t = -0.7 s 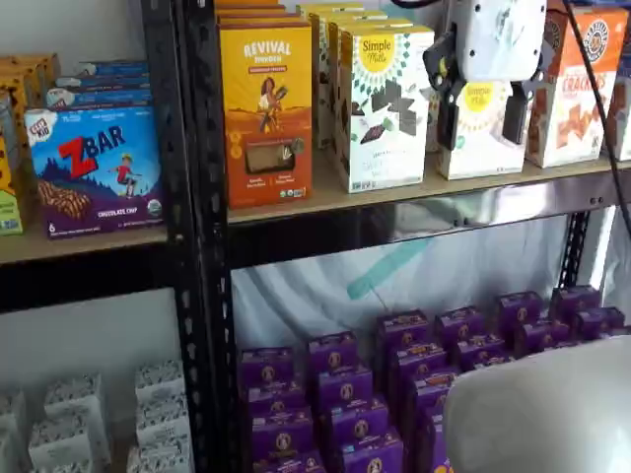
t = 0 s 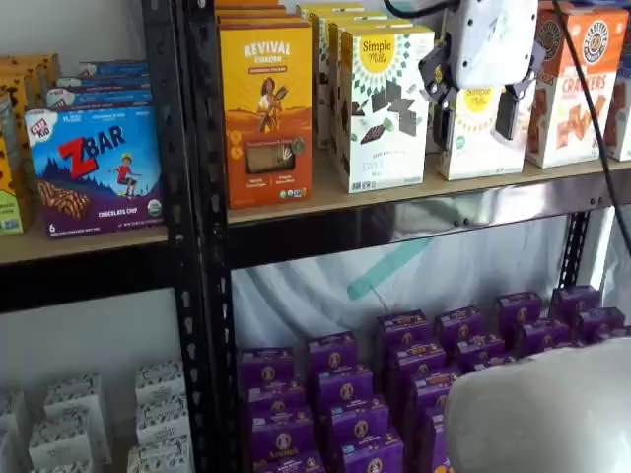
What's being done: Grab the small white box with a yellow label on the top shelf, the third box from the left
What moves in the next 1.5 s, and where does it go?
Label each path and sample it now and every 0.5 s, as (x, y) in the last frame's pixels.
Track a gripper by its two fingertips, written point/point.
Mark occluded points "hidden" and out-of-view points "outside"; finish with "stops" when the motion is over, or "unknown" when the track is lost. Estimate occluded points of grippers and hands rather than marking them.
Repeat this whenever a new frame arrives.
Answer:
robot gripper: (441, 147)/(506, 139) (447, 135)/(507, 130) (455, 122)/(513, 114) (464, 109)/(520, 99)

